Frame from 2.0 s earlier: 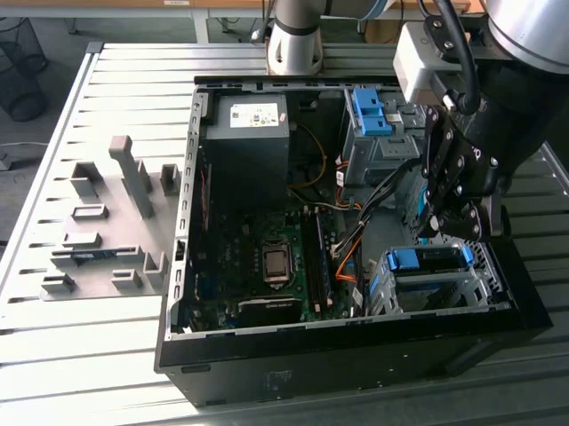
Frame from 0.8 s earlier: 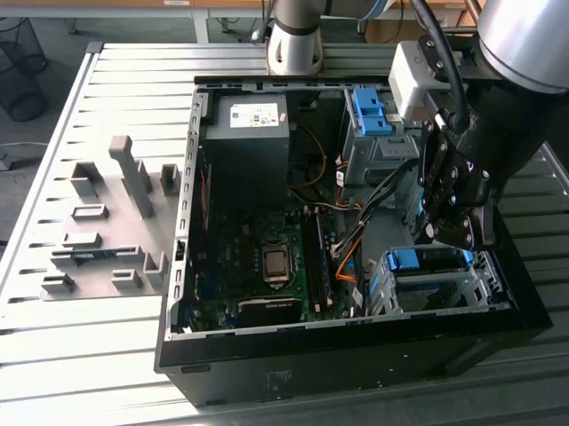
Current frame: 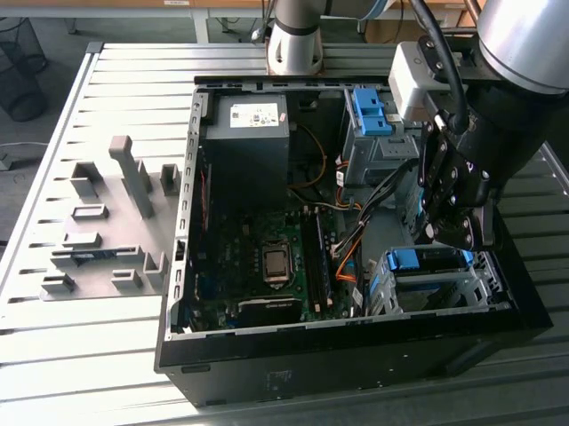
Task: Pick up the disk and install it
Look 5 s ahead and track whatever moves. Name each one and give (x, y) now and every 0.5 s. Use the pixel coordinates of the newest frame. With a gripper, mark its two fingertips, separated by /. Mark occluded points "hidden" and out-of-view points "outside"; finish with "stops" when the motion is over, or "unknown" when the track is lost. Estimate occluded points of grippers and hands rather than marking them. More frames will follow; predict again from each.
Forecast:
black robot gripper: (412, 231)/(416, 243) (414, 230)/(418, 243) (421, 229)/(426, 242) (434, 228)/(439, 240) (443, 225)/(448, 236) (447, 216)/(450, 226) (447, 210)/(450, 224) (448, 205)/(450, 223) (446, 198)/(450, 223) (442, 196)/(449, 224) (441, 198)/(448, 228)

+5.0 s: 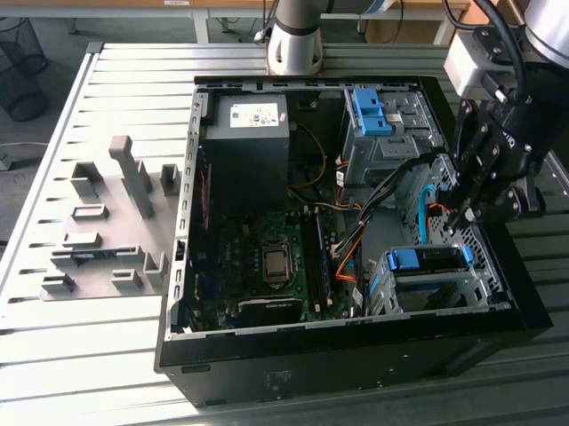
black connector with red and orange wires: (439, 207) (439, 207) (439, 207) (438, 209) (438, 210) (438, 211) (438, 215) (437, 217) stops
black robot gripper: (441, 198)/(448, 228) (443, 208)/(447, 228) (442, 214)/(445, 229) (440, 217)/(444, 231) (439, 220)/(443, 234) (438, 222)/(442, 237) (437, 227)/(441, 243) (437, 230)/(441, 245) stops

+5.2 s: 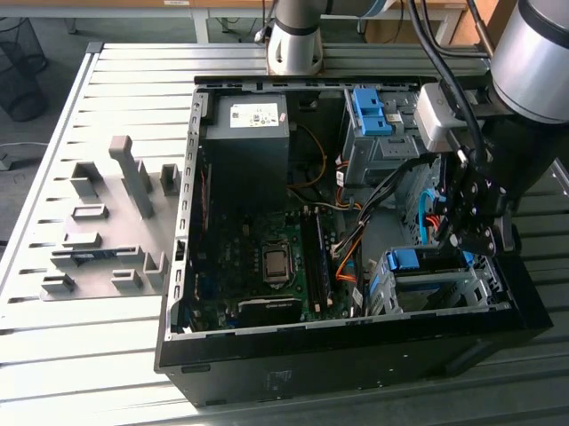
black robot gripper: (435, 233)/(438, 248) (435, 235)/(438, 250) (435, 235)/(438, 251) (434, 236)/(438, 252) (434, 237)/(437, 253) (433, 238)/(437, 254) (433, 238)/(437, 254) (435, 235)/(439, 251) (436, 227)/(441, 247) (435, 213)/(441, 242) (435, 210)/(441, 241)

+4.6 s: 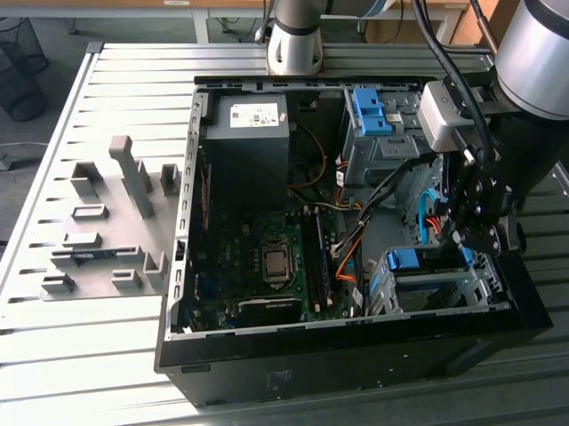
black robot gripper: (435, 210)/(441, 241) (435, 210)/(441, 241) (435, 210)/(441, 241) (433, 211)/(439, 242) (430, 211)/(436, 244) (431, 209)/(436, 241) (432, 207)/(438, 237) (434, 204)/(440, 233) (436, 202)/(442, 230) (439, 198)/(445, 225) (439, 194)/(445, 222)

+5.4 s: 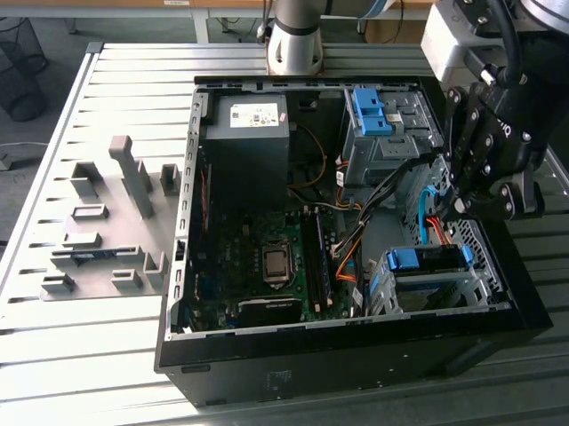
black robot gripper: (437, 192)/(443, 219) (436, 188)/(442, 216) (435, 185)/(441, 212) (433, 181)/(439, 208) (432, 180)/(437, 205) (430, 180)/(436, 204) (430, 181)/(436, 205) (430, 184)/(436, 206) (430, 188)/(436, 208) (430, 192)/(435, 210) (429, 198)/(435, 214)

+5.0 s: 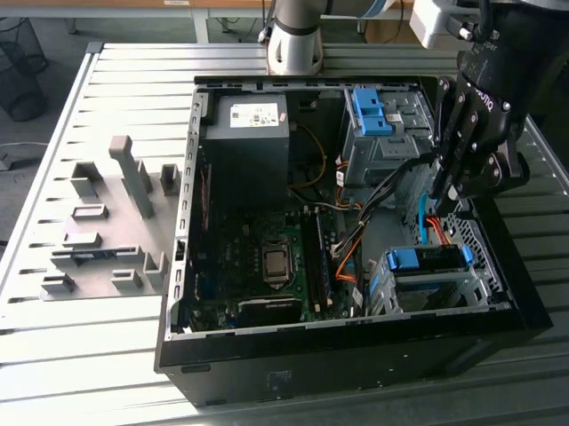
black robot gripper: (429, 198)/(435, 214) (428, 204)/(433, 218) (427, 209)/(432, 222) (426, 211)/(431, 223) (426, 214)/(429, 224) (425, 216)/(428, 226) (424, 220)/(428, 231) (424, 224)/(428, 236) (423, 228)/(428, 240) (423, 232)/(427, 244) (422, 235)/(427, 247)

